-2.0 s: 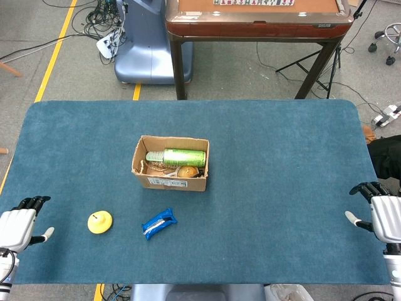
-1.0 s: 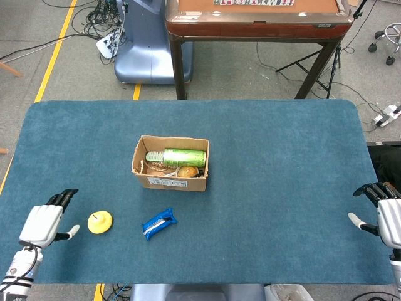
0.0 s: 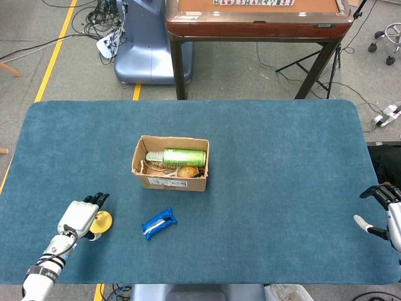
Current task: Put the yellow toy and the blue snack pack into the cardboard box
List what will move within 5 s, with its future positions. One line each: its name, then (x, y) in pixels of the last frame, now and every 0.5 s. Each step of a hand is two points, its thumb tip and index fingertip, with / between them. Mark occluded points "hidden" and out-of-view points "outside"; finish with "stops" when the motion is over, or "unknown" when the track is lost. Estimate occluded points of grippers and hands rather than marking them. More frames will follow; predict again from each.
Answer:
yellow toy pear: (100, 222) (100, 222) (100, 222) (100, 223) (98, 223) (94, 217) (95, 200) (111, 174) (134, 161) (156, 161) (167, 168)
left robot hand: (100, 235)/(108, 195) (101, 234)/(108, 202) (101, 235)/(107, 208) (102, 236)/(108, 210) (103, 236)/(107, 210) (100, 230)/(102, 204) (101, 213)/(102, 185) (117, 188)/(117, 159) (139, 176)/(142, 145) (160, 175)/(167, 144) (163, 172)/(176, 129)

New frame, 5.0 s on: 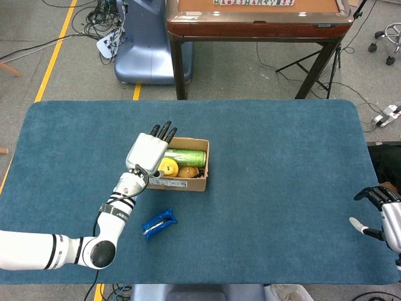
left robot hand: (163, 172)/(176, 129) (155, 187)/(170, 145) (137, 212)/(149, 174) (128, 235)/(140, 201) (132, 250)/(146, 220) (136, 253)/(151, 219) (145, 247)/(157, 210) (152, 241)/(162, 207) (154, 239)/(163, 206) (151, 236)/(160, 205) (145, 232)/(152, 202)
right robot hand: (350, 218)/(355, 199) (351, 219)/(356, 199) (359, 218)/(366, 198) (365, 218)/(373, 198) (370, 217)/(378, 197) (375, 217)/(385, 197) (385, 218)/(395, 198) (392, 219)/(400, 199) stops

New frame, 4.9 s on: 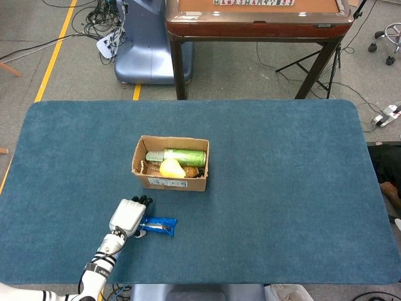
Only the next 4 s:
blue snack pack: (158, 225) (158, 226) (157, 225) (149, 220) (124, 208) (112, 166) (154, 158) (153, 164) (152, 165)
left robot hand: (145, 231)/(152, 201) (146, 235)/(153, 207) (146, 232)/(151, 211) (137, 226)/(141, 207) (112, 215)/(113, 196) (98, 174)/(96, 157) (141, 163)/(141, 146) (146, 173)/(146, 137) (131, 192)/(132, 159)
right robot hand: (395, 219)/(400, 200) (393, 219)/(400, 200) (392, 219)/(400, 199) (392, 219)/(400, 199) (391, 218)/(400, 198) (387, 217)/(399, 197) (383, 217)/(394, 197) (382, 217)/(393, 197) (380, 217)/(391, 197)

